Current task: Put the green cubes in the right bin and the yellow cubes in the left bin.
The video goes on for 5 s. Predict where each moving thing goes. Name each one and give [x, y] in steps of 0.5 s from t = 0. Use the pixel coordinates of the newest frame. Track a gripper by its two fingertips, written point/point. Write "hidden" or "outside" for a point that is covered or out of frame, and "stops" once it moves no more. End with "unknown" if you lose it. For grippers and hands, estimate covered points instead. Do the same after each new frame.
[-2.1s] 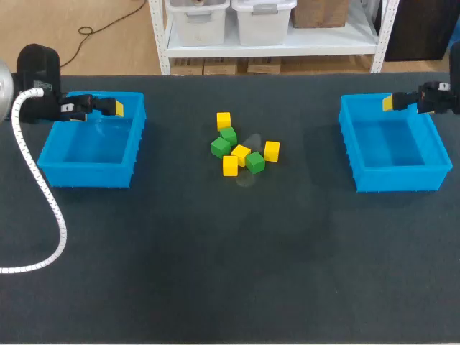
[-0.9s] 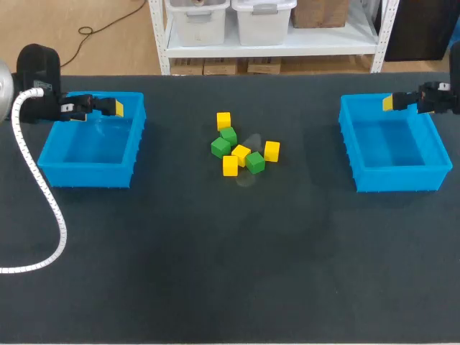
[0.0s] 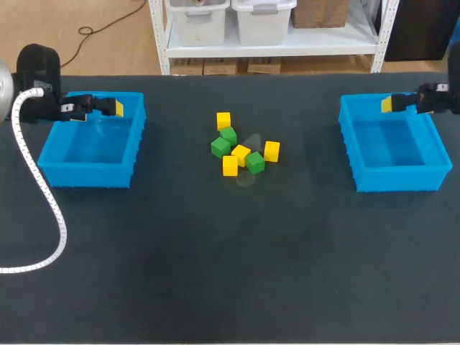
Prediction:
green cube: [255, 162] [255, 162] [255, 162] [255, 162] [255, 162] [255, 162] [256, 163] [258, 161] [284, 132] [348, 98] [384, 118]
robot's right gripper: [385, 107]/[417, 109] [317, 116]/[350, 105] [272, 154]/[305, 135] [252, 169]/[283, 147] [246, 167]/[278, 147] [239, 179]/[271, 157] [243, 176]/[275, 156] [251, 171]/[268, 162] [261, 135]/[273, 129] [351, 98]/[366, 94] [371, 113]/[401, 108]

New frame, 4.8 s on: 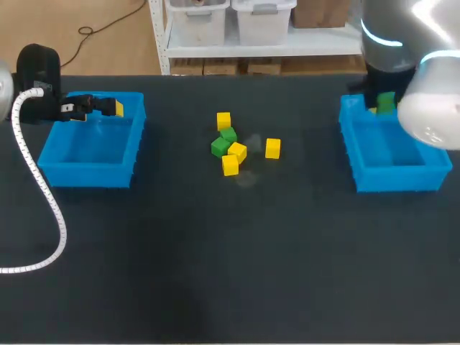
green cube: [386, 103] [381, 142] hidden hidden hidden hidden hidden hidden hidden hidden hidden
robot's right gripper: [378, 109]/[395, 106] [322, 107]/[364, 95] [243, 122]/[276, 99] [217, 136]/[246, 111] [206, 142]/[234, 117] [203, 156]/[233, 132] [204, 157]/[236, 136] [199, 154]/[231, 132] [197, 156]/[230, 135] [197, 159]/[230, 139] [200, 163]/[231, 142]

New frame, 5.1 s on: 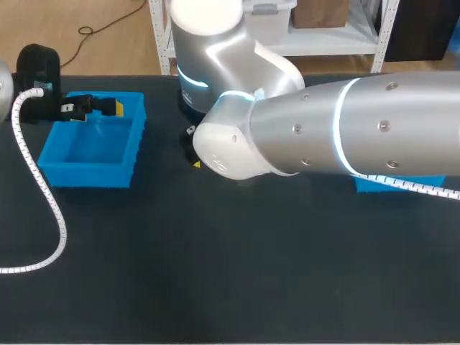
robot's right gripper: [200, 163]/[231, 142] [199, 163]/[230, 142] [199, 164]/[229, 142] [196, 167]/[226, 145] [202, 162]/[221, 147] [202, 149]/[212, 140] [245, 104]/[257, 96] [338, 86]/[353, 81] [380, 114]/[400, 111] [309, 102]/[349, 91] [243, 119]/[280, 104]

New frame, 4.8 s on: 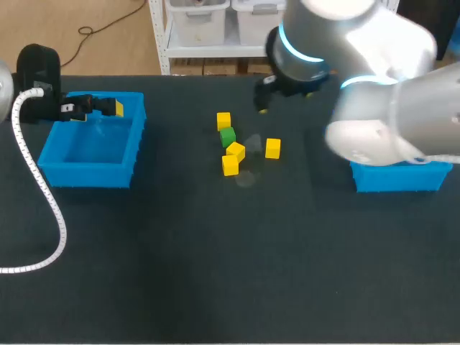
green cube: [228, 137] [228, 137] hidden hidden hidden hidden hidden [304, 63] [366, 76] [403, 87] [401, 114]
robot's right gripper: [263, 109]/[302, 95] [226, 131]/[261, 115] [217, 139]/[251, 123] [212, 143]/[246, 128] [215, 144]/[243, 132] [222, 141]/[234, 136] [223, 119]/[235, 113] [279, 77]/[293, 73] [364, 75]/[380, 75] [400, 90]/[416, 92] [386, 89]/[425, 93]

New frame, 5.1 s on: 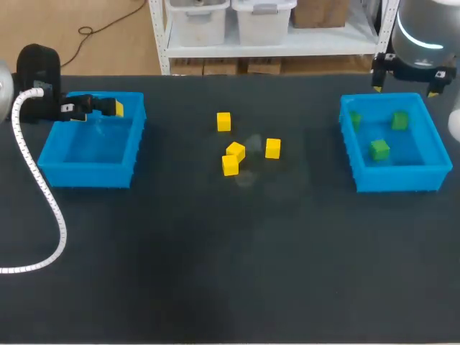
yellow cube: [236, 152] [236, 152] [236, 152] [236, 152] [236, 152] [236, 152] [236, 152] [227, 132] [147, 117] [82, 132] [71, 165]
robot's left gripper: [86, 117]/[119, 113] [87, 119]/[121, 117] [161, 115]/[192, 127] [204, 129]/[230, 148] [208, 138]/[240, 149] [218, 144]/[250, 157] [223, 146]/[248, 159] [226, 137]/[237, 143] [141, 93]/[155, 97] [82, 115]/[111, 120] [170, 109]/[211, 117]

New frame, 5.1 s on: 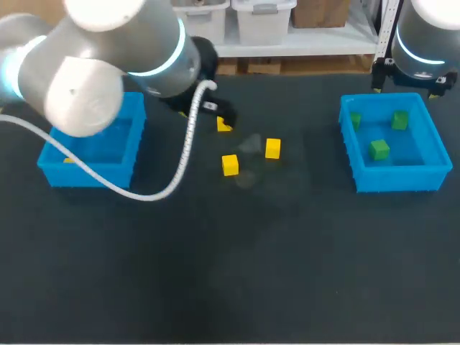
yellow cube: [230, 165] [230, 165] [230, 165] [234, 152] [216, 110] [159, 82] [92, 90] [82, 130] stops
robot's left gripper: [188, 114]/[227, 125] [211, 136]/[237, 160] [225, 145]/[235, 174] [230, 160]/[228, 175] [223, 105]/[225, 116] [148, 78]/[156, 89] [78, 92]/[91, 99] [92, 82]/[131, 92] [169, 77]/[206, 86] [202, 83]/[238, 91] [209, 106]/[245, 111]

